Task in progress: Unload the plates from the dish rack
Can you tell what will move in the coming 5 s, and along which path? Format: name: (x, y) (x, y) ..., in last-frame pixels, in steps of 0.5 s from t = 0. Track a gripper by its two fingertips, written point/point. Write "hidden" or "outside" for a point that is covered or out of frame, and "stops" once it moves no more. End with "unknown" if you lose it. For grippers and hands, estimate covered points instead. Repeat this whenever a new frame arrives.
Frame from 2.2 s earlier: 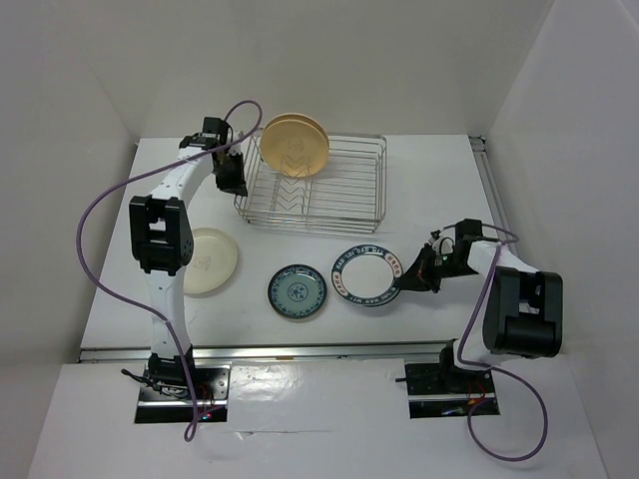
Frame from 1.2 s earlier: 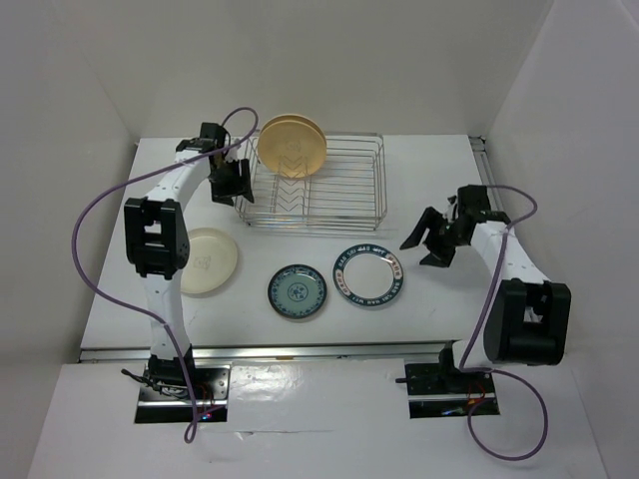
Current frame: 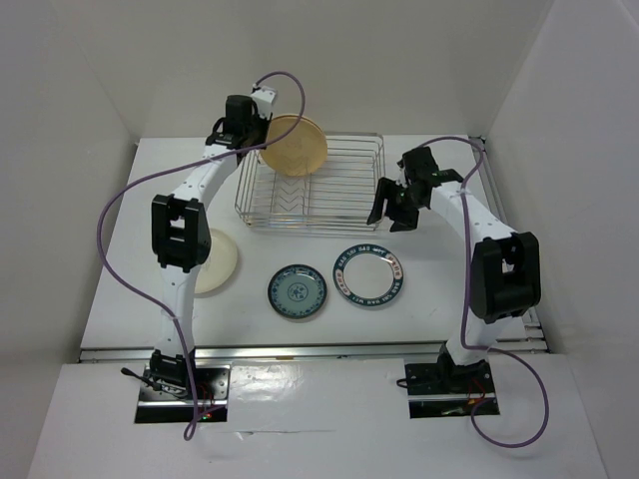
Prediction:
orange plate: (294, 146) (297, 136) (265, 121) (190, 123) (195, 247) (199, 258) stops
cream plate: (293, 142) hidden (293, 142) (293, 142) (293, 142) (293, 142) (293, 142) (293, 142) (293, 142) (289, 121) (285, 92)
robot's left gripper: (261, 134)/(266, 135) (262, 135)/(262, 135) (260, 104)/(260, 104) (153, 131)/(153, 131) (156, 249)/(156, 249) (163, 259)/(163, 259) (154, 259)/(168, 259) (143, 227)/(158, 228) (146, 208)/(163, 209) (147, 213)/(163, 214) (153, 212)/(170, 212)
robot's right gripper: (369, 223)/(390, 230) (369, 228)/(390, 235) (367, 229)/(389, 236) (360, 228)/(381, 234) (345, 223)/(365, 228) (350, 234)/(371, 239) (350, 231)/(370, 235) (328, 168)/(350, 168) (309, 137)/(329, 132) (311, 132)/(316, 131) (318, 121)/(321, 120)

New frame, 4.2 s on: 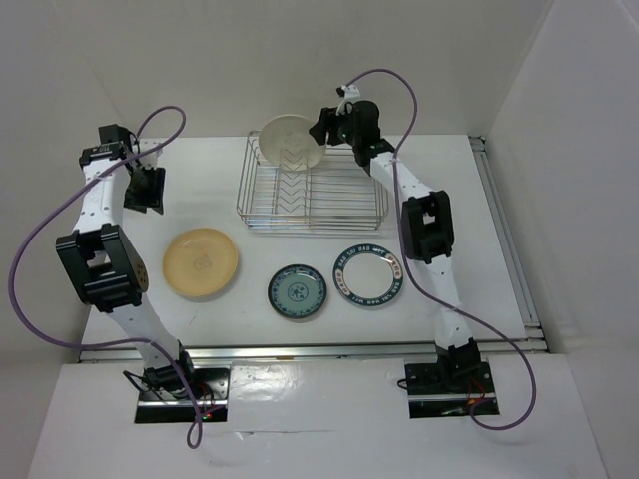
cream plate: (293, 142) (288, 112) (283, 82) (279, 91) (277, 166) (269, 210) (255, 219) (207, 244) (198, 261) (202, 264) (203, 264)
robot's left gripper: (146, 210)/(162, 211) (148, 213)/(164, 214) (158, 211)/(175, 211) (180, 182)/(202, 182) (221, 181)/(240, 181) (236, 202)/(248, 201) (237, 210)/(238, 210) (167, 228)/(167, 227) (171, 256)/(173, 255) (157, 263)/(174, 261) (152, 244)/(171, 244)
robot's right gripper: (309, 132)/(323, 129) (312, 132)/(316, 131) (319, 105)/(321, 105) (315, 82)/(316, 82) (312, 181)/(312, 181) (297, 201)/(298, 201) (290, 207)/(292, 207) (273, 191)/(283, 190) (276, 188)/(288, 186) (278, 182)/(289, 180) (318, 176)/(334, 176)

